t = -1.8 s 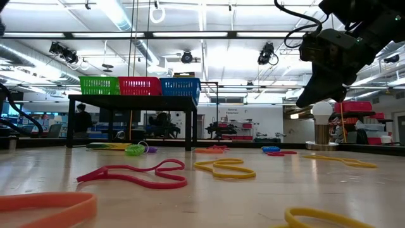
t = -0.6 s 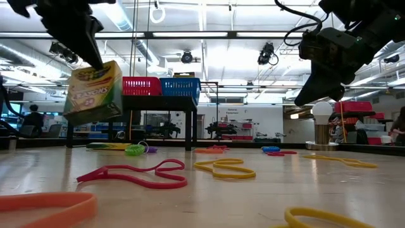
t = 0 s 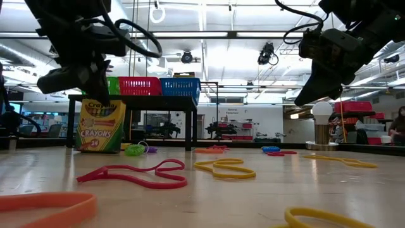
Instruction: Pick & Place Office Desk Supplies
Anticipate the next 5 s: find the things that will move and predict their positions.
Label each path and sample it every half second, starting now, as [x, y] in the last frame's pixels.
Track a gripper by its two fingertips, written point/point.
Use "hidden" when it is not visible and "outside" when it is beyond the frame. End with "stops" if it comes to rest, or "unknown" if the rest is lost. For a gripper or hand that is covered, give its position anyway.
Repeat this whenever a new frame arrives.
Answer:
Crayola crayon box: [101, 125] [101, 125] [100, 125] [100, 125] [100, 125] [100, 125] [100, 125] [100, 125] [100, 125] [106, 118] [138, 83]
robot's left gripper: [106, 106]/[106, 106] [103, 100]/[100, 104] [100, 88]/[94, 93] [96, 62]/[92, 59] [93, 42]/[91, 36] [108, 40]/[108, 40] [112, 55]/[110, 47] [108, 68]/[105, 55] [108, 102]/[99, 96] [107, 113]/[101, 111] [119, 83]/[116, 81]

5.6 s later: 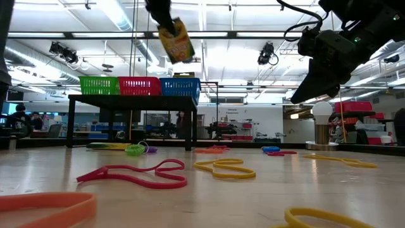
Crayola crayon box: [176, 41] [179, 66] [181, 84] [182, 87] stops
robot's left gripper: [173, 33]/[173, 32] [179, 67]/[179, 67] [183, 73]/[182, 74] [182, 71]/[181, 74] [184, 62]/[183, 65] [178, 35]/[178, 35] [183, 47]/[183, 47] [163, 89]/[163, 88] [128, 107]/[128, 106] [154, 135]/[150, 129] [163, 174]/[169, 174]
robot's right gripper: [292, 101]/[292, 102] [292, 101]/[292, 102] [292, 101]/[292, 102] [292, 101]/[292, 102] [292, 101]/[292, 102] [292, 101]/[292, 101] [292, 101]/[292, 101] [290, 94]/[290, 94] [276, 106]/[277, 108] [282, 110]/[282, 110] [272, 105]/[272, 106]

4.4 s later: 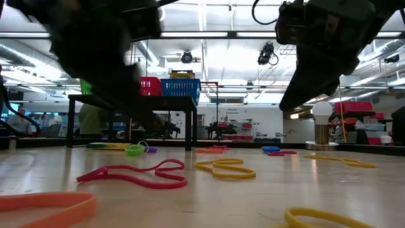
red rubber band: [134, 174] [134, 174] [132, 166] [137, 127] [152, 64] [150, 35] [127, 60] [114, 78] hidden hidden hidden
robot's left gripper: [147, 123]/[143, 115] [165, 172]/[172, 172] [161, 168]/[161, 168] [166, 80]/[166, 80] [156, 16]/[156, 16] [157, 3]/[157, 3] [130, 31]/[130, 31] [118, 69]/[118, 69] [110, 71]/[116, 69] [103, 73]/[113, 72] [108, 64]/[118, 64]
robot's right gripper: [282, 110]/[282, 111] [273, 105]/[273, 106] [267, 103]/[267, 103] [265, 103]/[266, 104] [251, 100]/[252, 101] [240, 103]/[241, 104] [235, 108]/[236, 108] [231, 103]/[232, 104] [231, 105]/[232, 106] [230, 109]/[230, 109] [230, 109]/[231, 110]

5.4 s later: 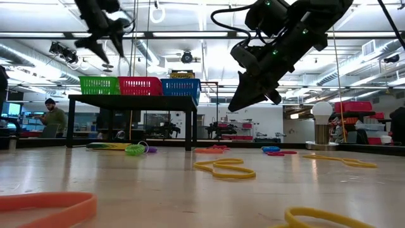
blue coil keychain: [271, 149] [271, 149] [271, 149] [271, 149] [271, 149] [264, 135] [248, 97] [232, 60] [221, 43] [212, 31] [189, 42]
robot's left gripper: [109, 63]/[123, 57] [98, 68]/[109, 67] [124, 43]/[124, 42] [144, 55]/[144, 54] [146, 72]/[146, 71] [154, 80]/[154, 78] [166, 73]/[167, 68] [184, 46]/[188, 31] [200, 41]/[208, 23] [208, 38]/[215, 26] [199, 21]/[200, 19]
robot's right gripper: [230, 109]/[230, 110] [230, 110]/[231, 110] [246, 111]/[246, 111] [291, 115]/[292, 115] [277, 123]/[282, 125] [272, 144]/[278, 146] [272, 147]/[273, 148] [236, 70]/[237, 71] [226, 33]/[227, 33] [217, 24]/[218, 25] [215, 21]/[218, 23]

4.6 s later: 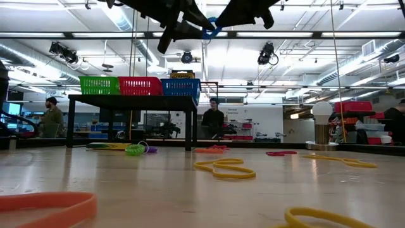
blue coil keychain: [211, 29] [184, 45] [157, 60] hidden hidden hidden hidden hidden hidden hidden hidden
yellow rubber band: [225, 168] [225, 168] [225, 168] [225, 168] [225, 168] [225, 168] [225, 168] [225, 168] [225, 168] [224, 168] [218, 148]
robot's left gripper: [209, 36]/[214, 28] [193, 22]/[194, 20] [149, 57]/[151, 56] [145, 80]/[153, 76] [152, 54]/[157, 49] [163, 61]/[163, 60] [161, 85]/[161, 85] [135, 115]/[135, 115] [139, 113]/[139, 112] [142, 110]/[141, 109] [151, 99]/[151, 93]
robot's right gripper: [217, 24]/[218, 24] [214, 20]/[219, 24] [214, 22]/[218, 25] [215, 25]/[215, 25] [216, 28]/[217, 29] [235, 72]/[235, 73] [269, 96]/[269, 96] [256, 120]/[254, 122] [224, 151]/[222, 151] [225, 160]/[225, 160] [212, 116]/[212, 116]

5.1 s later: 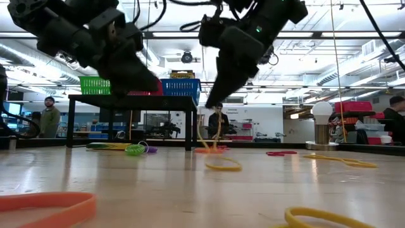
yellow rubber band: [216, 142] [194, 116] [171, 89] [148, 62] [131, 70] [114, 77] [108, 79] hidden hidden hidden hidden
robot's left gripper: [158, 90]/[158, 83] [181, 83]/[183, 71] [177, 73]/[177, 73] [146, 37]/[147, 37] [117, 55]/[117, 55] [107, 73]/[113, 72] [102, 69]/[112, 69] [105, 63]/[117, 58] [89, 70]/[96, 72] [106, 68]/[110, 65] [106, 74]/[113, 71]
robot's right gripper: [208, 107]/[208, 107] [188, 73]/[188, 73] [190, 61]/[191, 62] [193, 60]/[194, 62] [193, 61]/[193, 62] [193, 63]/[194, 63] [193, 65]/[194, 65] [193, 66]/[194, 66] [193, 66]/[193, 66] [195, 67]/[195, 68] [196, 69]/[196, 69]

